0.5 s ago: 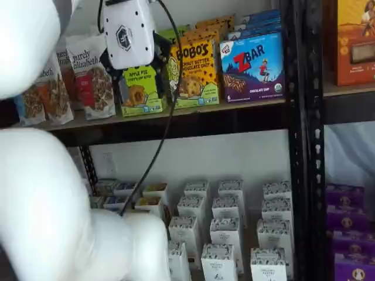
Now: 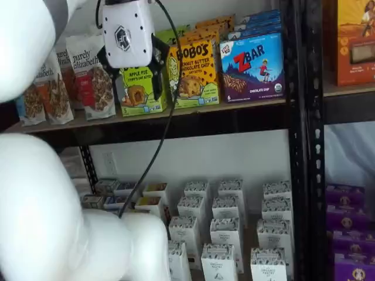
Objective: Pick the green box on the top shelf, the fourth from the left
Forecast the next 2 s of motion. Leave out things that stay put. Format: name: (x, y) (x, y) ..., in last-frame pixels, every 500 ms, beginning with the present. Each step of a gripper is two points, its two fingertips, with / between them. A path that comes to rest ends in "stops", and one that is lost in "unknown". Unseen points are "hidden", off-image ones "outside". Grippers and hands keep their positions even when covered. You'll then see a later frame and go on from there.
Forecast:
white gripper with black fingers: (115, 104)/(156, 100) (116, 103)/(156, 97) (114, 93)/(153, 86) (113, 82)/(150, 76) (111, 71)/(147, 66)

